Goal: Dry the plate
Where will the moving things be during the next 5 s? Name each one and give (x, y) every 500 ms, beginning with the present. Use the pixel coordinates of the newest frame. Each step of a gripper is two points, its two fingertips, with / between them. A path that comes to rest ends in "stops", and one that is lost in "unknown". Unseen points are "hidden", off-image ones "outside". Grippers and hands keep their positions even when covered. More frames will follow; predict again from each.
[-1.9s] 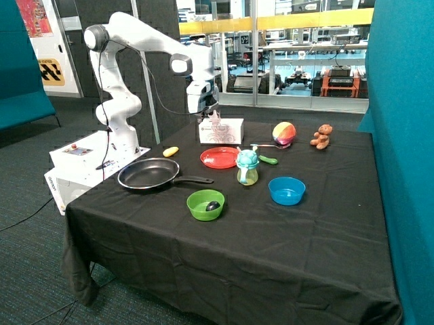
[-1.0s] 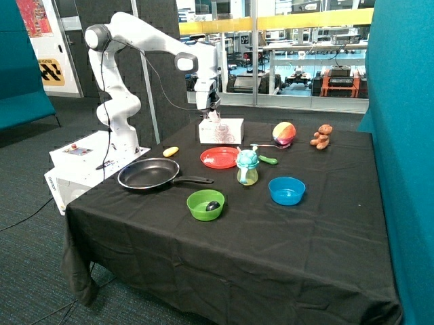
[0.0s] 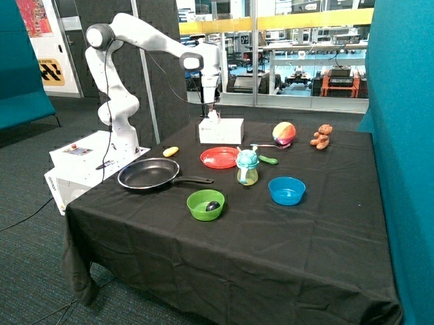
gripper: (212, 111)/(214, 106) (214, 113)/(214, 108) (215, 117)/(216, 112) (216, 119)/(217, 115) (217, 119)/(217, 117) (217, 120)/(217, 118) (217, 120)/(217, 120) (218, 119)/(218, 119) (217, 116)/(217, 116) (216, 113)/(216, 113) (218, 107)/(218, 107)

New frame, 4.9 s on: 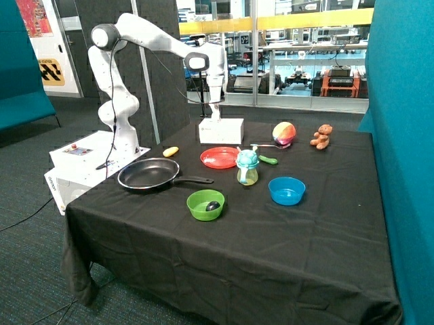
white tissue: (216, 112) (217, 110) (216, 112) (213, 123) (210, 134) (210, 142) (210, 149) (210, 155) (213, 153) (219, 152) (223, 152)
gripper: (217, 108)/(217, 108) (217, 106)/(217, 106) (216, 108)/(216, 108) (214, 116)/(214, 116) (214, 127)/(214, 127) (214, 137)/(214, 137) (210, 146)/(210, 146) (209, 148)/(209, 148) (212, 147)/(212, 147) (218, 145)/(218, 145) (227, 147)/(227, 147)

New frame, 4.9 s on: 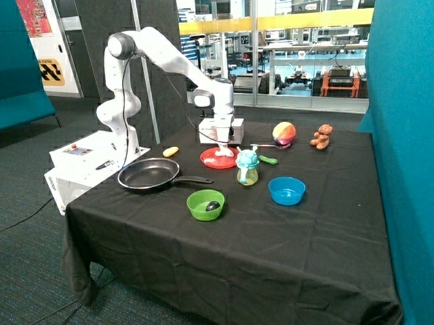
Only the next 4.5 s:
white tissue: (224, 152) (222, 155) (221, 158) (216, 160) (209, 158) (213, 155) (222, 153) (224, 153) (221, 146) (218, 139)
gripper: (225, 147)/(225, 146) (232, 150)/(232, 150) (228, 156)/(228, 156) (216, 157)/(216, 157) (209, 154)/(209, 154) (214, 150)/(214, 150) (223, 149)/(223, 148) (225, 147)/(225, 147) (221, 139)/(222, 139) (218, 132)/(218, 132)

